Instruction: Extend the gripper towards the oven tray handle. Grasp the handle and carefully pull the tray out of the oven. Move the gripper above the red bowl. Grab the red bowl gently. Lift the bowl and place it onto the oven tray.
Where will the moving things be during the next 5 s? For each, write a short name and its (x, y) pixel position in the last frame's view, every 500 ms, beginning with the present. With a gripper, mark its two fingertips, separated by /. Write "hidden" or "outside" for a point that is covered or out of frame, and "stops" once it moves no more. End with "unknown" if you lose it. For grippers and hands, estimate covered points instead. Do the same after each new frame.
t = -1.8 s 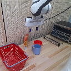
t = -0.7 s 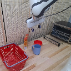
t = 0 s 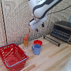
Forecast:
gripper: (43, 27)/(38, 31) (45, 27)/(41, 31) (45, 27)/(42, 32) (48, 29)/(45, 34) (52, 29)/(50, 34) (57, 29)/(54, 34) (63, 30)/(59, 35) (66, 31)/(62, 36) (67, 32)/(63, 36) (67, 33)/(64, 36) (66, 33)/(65, 34)

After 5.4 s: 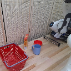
black oven tray: (65, 31) (64, 32) (62, 32) (62, 33) stops
gripper: (66, 34)/(65, 34) (65, 34)/(64, 35) (61, 35)/(61, 36) (61, 36)/(60, 37) (60, 34)/(57, 37) (58, 31)/(54, 35) (55, 30)/(50, 34) (51, 30)/(46, 34) (48, 32)/(43, 35) (48, 36)/(42, 38) (47, 40)/(42, 41)

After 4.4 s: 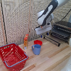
red bowl: (38, 43) (38, 43) (38, 43) (38, 43) (39, 43) (38, 42) (40, 37) (42, 32) (45, 27) (49, 28) (54, 29)
gripper: (48, 35)/(43, 37) (47, 39)/(42, 41) (46, 42)/(41, 43) (46, 44)/(41, 45) (44, 44)/(43, 44) (43, 42)/(42, 42) (43, 38)/(43, 38) (45, 31)/(45, 31) (49, 28)/(49, 28) (54, 28)/(54, 28) (59, 29)/(58, 29)

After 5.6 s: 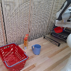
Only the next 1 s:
red bowl: (59, 30) (60, 31) (61, 31)
gripper: (64, 30)/(64, 30) (67, 31)/(67, 31) (67, 30)/(66, 30)

